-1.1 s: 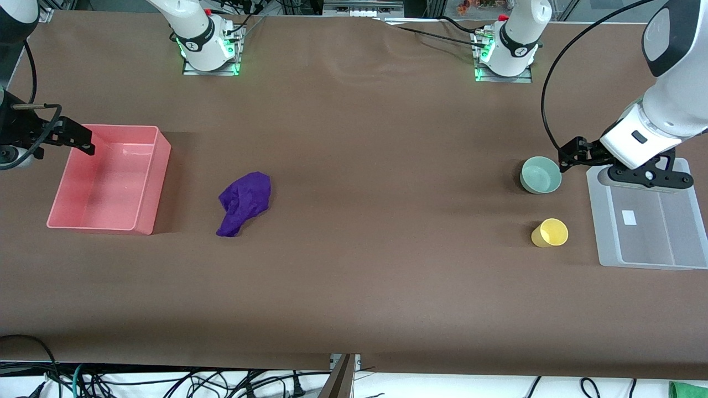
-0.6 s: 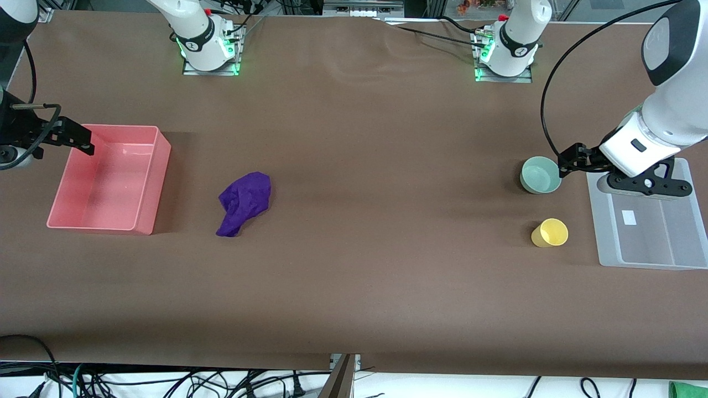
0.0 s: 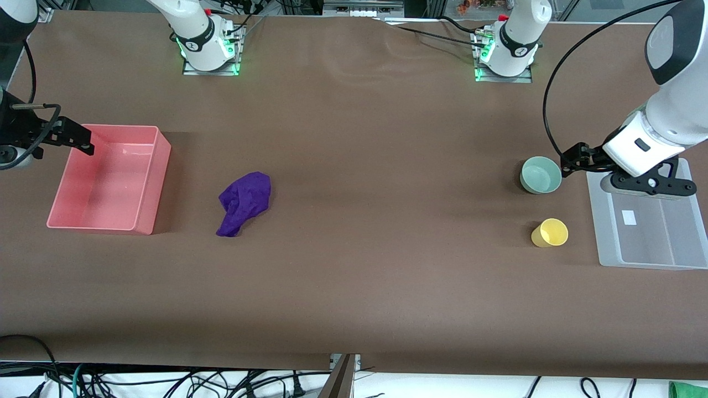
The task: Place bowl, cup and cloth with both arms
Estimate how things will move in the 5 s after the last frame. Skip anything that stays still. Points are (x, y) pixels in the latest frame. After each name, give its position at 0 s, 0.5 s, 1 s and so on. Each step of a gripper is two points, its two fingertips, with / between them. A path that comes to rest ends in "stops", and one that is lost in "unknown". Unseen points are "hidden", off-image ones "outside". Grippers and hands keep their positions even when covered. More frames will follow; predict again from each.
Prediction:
green bowl: (540, 175) (540, 175) (540, 175) (540, 175) (540, 173) (539, 171) (539, 169) (580, 171) (622, 173) (636, 184) (633, 200)
purple cloth: (244, 202) (244, 202) (244, 202) (244, 202) (244, 202) (244, 202) (244, 202) (220, 199) (195, 195) (158, 182) (114, 164)
robot's left gripper: (565, 173)/(608, 178) (564, 176)/(606, 180) (569, 176)/(611, 180) (569, 172)/(605, 183) (548, 162)/(574, 180) (533, 172)/(551, 190) (539, 181)/(547, 191) (552, 190)/(552, 191) (627, 190)/(628, 191) (665, 203)/(666, 204) (651, 212)/(667, 224)
robot's right gripper: (44, 155)/(90, 151) (44, 155)/(90, 151) (44, 155)/(90, 151) (47, 156)/(93, 152) (89, 172)/(130, 167) (194, 192)/(227, 193) (230, 202)/(257, 206) (240, 205)/(254, 207) (222, 205)/(225, 205) (113, 178)/(116, 177) (93, 164)/(96, 164)

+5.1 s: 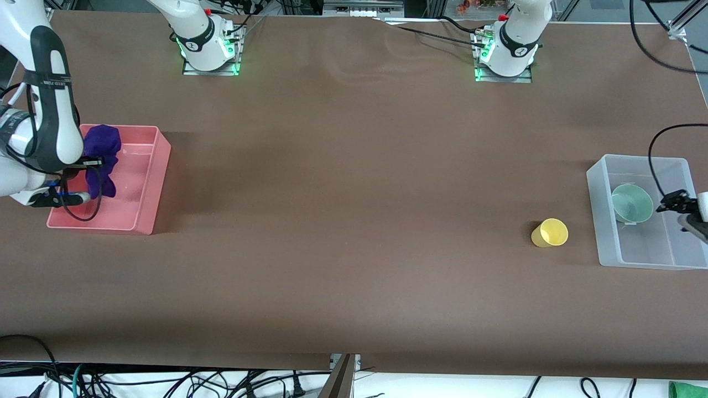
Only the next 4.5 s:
yellow cup: (550, 233) (550, 233) (550, 233) (584, 220) (621, 206) (645, 197) (637, 199) (633, 202) stops
purple cloth: (101, 158) (123, 178) stops
robot's left gripper: (661, 209)/(684, 226) (621, 220)/(654, 235) (557, 237)/(583, 248) (557, 237)/(564, 240) (598, 234)/(600, 235) (664, 197)/(665, 198) (648, 195)/(665, 204) (625, 200)/(662, 217) (588, 187)/(630, 201) (574, 177)/(618, 182)
robot's right gripper: (100, 163)/(103, 163) (83, 168)/(100, 167) (57, 164)/(97, 155) (81, 143)/(123, 136) (45, 123)/(91, 119) (55, 122)/(100, 121) stops

